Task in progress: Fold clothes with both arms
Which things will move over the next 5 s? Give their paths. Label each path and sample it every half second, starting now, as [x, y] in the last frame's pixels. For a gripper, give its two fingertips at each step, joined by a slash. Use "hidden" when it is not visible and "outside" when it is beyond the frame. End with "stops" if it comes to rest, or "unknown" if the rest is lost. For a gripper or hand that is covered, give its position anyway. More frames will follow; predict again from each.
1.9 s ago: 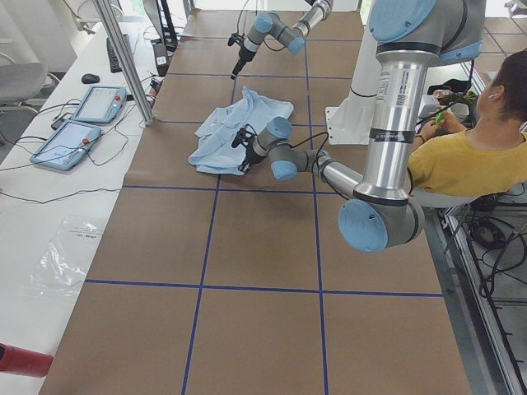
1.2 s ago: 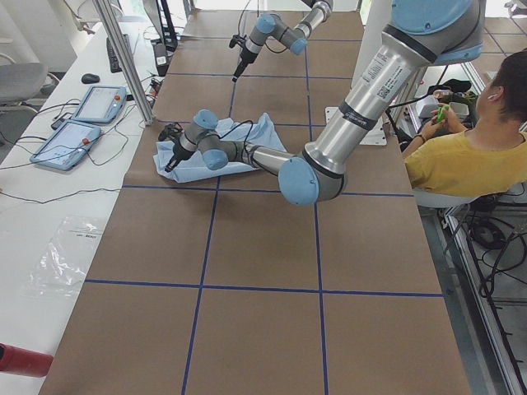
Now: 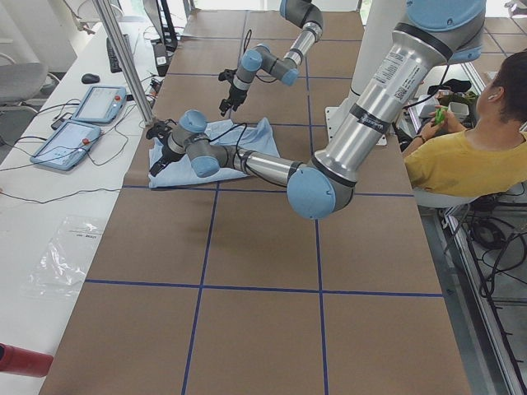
light blue shirt: [216, 154] [216, 154] [216, 154] [220, 150] [224, 146] [229, 141] [234, 136] [238, 132] [243, 127] stops
robot's left gripper: [154, 174]/[169, 162] [156, 175]/[171, 163] [156, 175]/[171, 163] [157, 175]/[172, 163] [157, 177]/[172, 165] [158, 177]/[173, 164] [159, 175]/[173, 163] [161, 175]/[176, 163] [163, 175]/[178, 163] stops
robot's right gripper: [222, 115]/[234, 110] [225, 120]/[235, 116] [225, 122]/[233, 118] [225, 124]/[233, 120] [227, 124]/[230, 122] [236, 114]/[236, 114] [258, 99]/[258, 99] [256, 96]/[256, 96] [251, 94]/[255, 89] [265, 103]/[266, 93] [283, 114]/[279, 103]

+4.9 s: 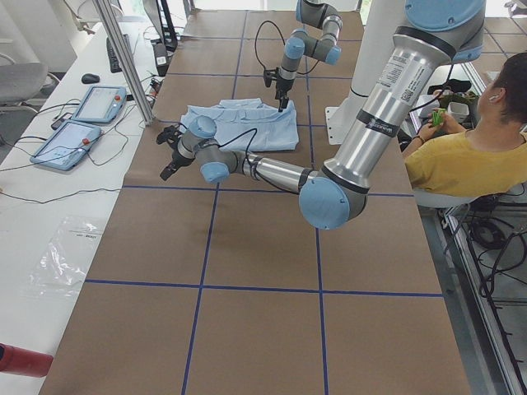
robot's right gripper: [280, 112]/[277, 100] [283, 116]/[279, 109] [281, 115]/[280, 112] [277, 108]/[277, 108] [279, 96]/[279, 96] [281, 98]/[281, 96] [265, 97]/[267, 87] [251, 107]/[252, 95] [251, 110]/[251, 97] [241, 94]/[241, 81] [236, 80]/[236, 67]

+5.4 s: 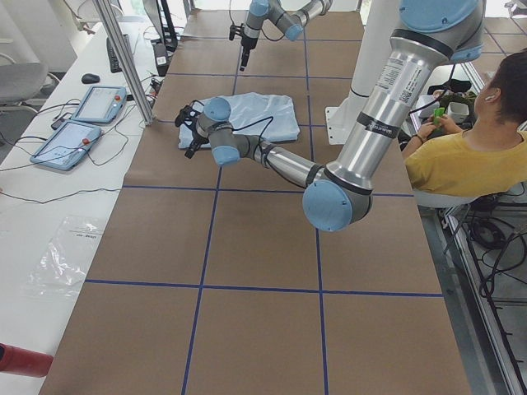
robot's left gripper: [190, 155]/[201, 138] [240, 137]/[247, 119] [273, 140]/[275, 123] [286, 143]/[287, 129] [289, 141]/[290, 132] [289, 139]/[289, 134] [287, 135]/[287, 135] stops
robot's right gripper: [242, 71]/[243, 61] [248, 63]/[252, 58] [249, 62]/[253, 58] [250, 63]/[253, 59] [250, 64]/[253, 59] [250, 64]/[254, 60] [254, 70]/[259, 66] [269, 89]/[277, 87] [285, 104]/[293, 100] [287, 108]/[295, 105] [287, 111]/[295, 107]

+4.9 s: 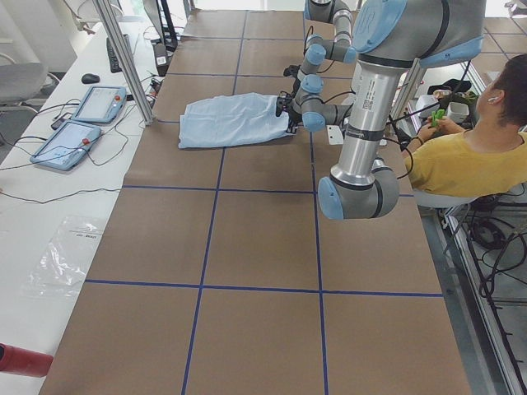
light blue shirt: [236, 120] [236, 120] [236, 120] [236, 119] [243, 120] [253, 120] [261, 121] [254, 124] [250, 125] stops
robot's left gripper: [288, 132]/[288, 132] [288, 132]/[288, 132] [288, 132]/[288, 132] [288, 132]/[288, 132] [292, 121]/[292, 121] [306, 101]/[306, 101] [291, 104]/[291, 104] [255, 115]/[255, 115] [232, 130]/[232, 130] [226, 138]/[226, 135] [228, 139]/[233, 124]
robot's right gripper: [287, 110]/[295, 107] [286, 111]/[293, 108] [286, 109]/[287, 109] [285, 108]/[285, 108] [290, 98]/[291, 98] [304, 79]/[304, 79] [289, 85]/[289, 85] [266, 91]/[266, 91] [246, 102]/[246, 102] [233, 108]/[236, 107] [228, 100]/[238, 96]

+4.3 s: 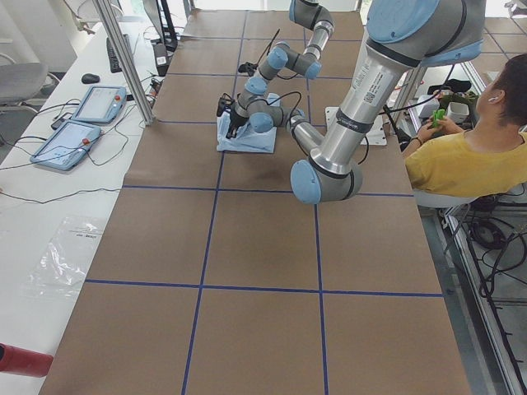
robot's left gripper: [228, 138]/[228, 137] [225, 135]/[228, 125] [234, 144]/[240, 130] [232, 144]/[238, 131] [221, 141]/[231, 127] stops
robot's right gripper: [238, 107]/[239, 107] [228, 105]/[236, 101] [232, 95]/[241, 91] [230, 94]/[239, 89] [222, 106]/[230, 102] [223, 112]/[228, 108] [227, 115]/[231, 110] [229, 117]/[233, 112] [231, 116]/[234, 113] [232, 114]/[233, 112] [229, 111]/[229, 111]

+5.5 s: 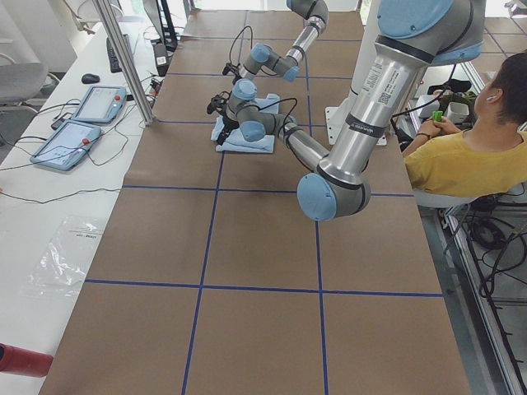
robot's left gripper: [220, 144]/[230, 130] [221, 144]/[231, 130] [220, 144]/[231, 130] [214, 159]/[228, 146] [187, 191]/[208, 179] [194, 245]/[214, 226] [220, 270]/[232, 244] [234, 277]/[243, 250] [233, 284]/[243, 256] stops
robot's right gripper: [226, 106]/[226, 106] [224, 107]/[226, 104] [215, 96]/[220, 88] [215, 59]/[219, 49] [232, 23]/[231, 13] [257, 11]/[258, 3] [268, 12]/[269, 5] stops

